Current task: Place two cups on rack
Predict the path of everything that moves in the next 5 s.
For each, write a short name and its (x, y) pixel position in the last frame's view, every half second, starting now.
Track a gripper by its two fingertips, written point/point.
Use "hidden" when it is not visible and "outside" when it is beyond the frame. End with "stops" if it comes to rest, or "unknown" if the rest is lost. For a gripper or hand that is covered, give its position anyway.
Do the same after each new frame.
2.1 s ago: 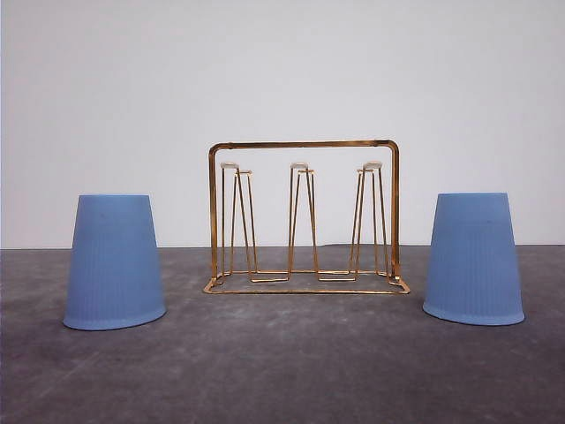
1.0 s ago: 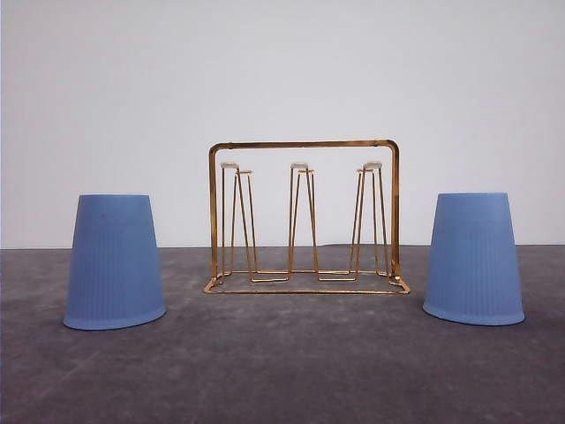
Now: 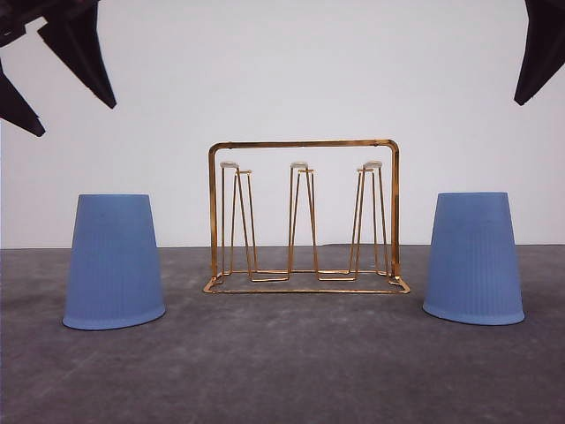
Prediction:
blue ribbed cup: (114, 262) (114, 262) (114, 262) (147, 174) (202, 75) (232, 208) (226, 209) stops
blue ribbed cup: (473, 259) (473, 259) (473, 259) (473, 259) (473, 259) (473, 259) (473, 259) (474, 259) (471, 245) (448, 175) (402, 99)
robot's left gripper: (53, 133)/(104, 110) (89, 180)/(152, 161) (100, 247)/(151, 238) (134, 186)/(164, 178) (186, 33)/(220, 16) (222, 170)/(255, 161) (217, 157)/(256, 146) (101, 64)/(142, 50) (12, 142)/(62, 129) (1, 138)/(53, 125) (4, 137)/(55, 123)
robot's right gripper: (514, 106)/outside (510, 104)/outside (510, 104)/outside (510, 104)/outside (510, 104)/outside (510, 105)/outside (505, 102)/outside (437, 129)/(494, 150) (438, 235)/(479, 244) (419, 128)/(445, 138) (375, 62)/(399, 74)

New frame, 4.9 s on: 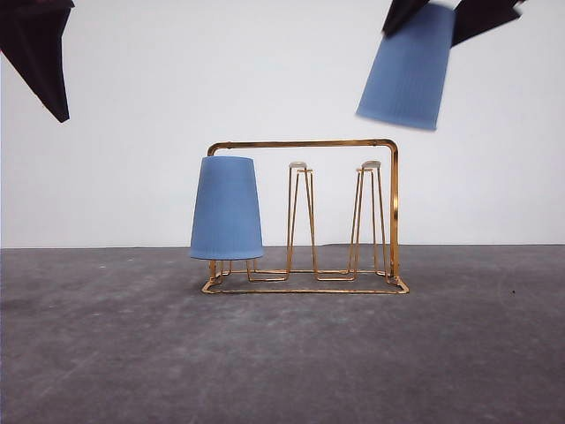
blue ribbed cup: (409, 67) (384, 187) (373, 207) (377, 208) stops
robot's left gripper: (4, 137)/(55, 123) (4, 137)/(56, 123) (8, 135)/(59, 121) outside/(36, 121) outside/(19, 114) outside outside outside outside outside outside
robot's right gripper: (391, 30)/(415, 43) (357, 153)/(381, 160) (323, 172)/(369, 186) (378, 109)/(427, 123) (495, 106)/(561, 114) (545, 113)/(547, 113) (553, 112)/(555, 112) stops

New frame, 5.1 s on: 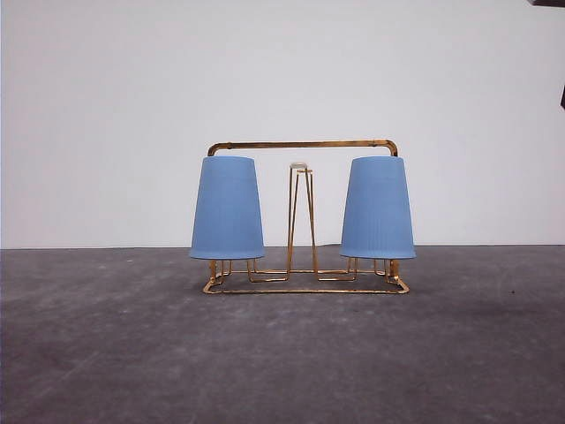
robot's right gripper: (552, 110)/(554, 110) outside outside outside stops

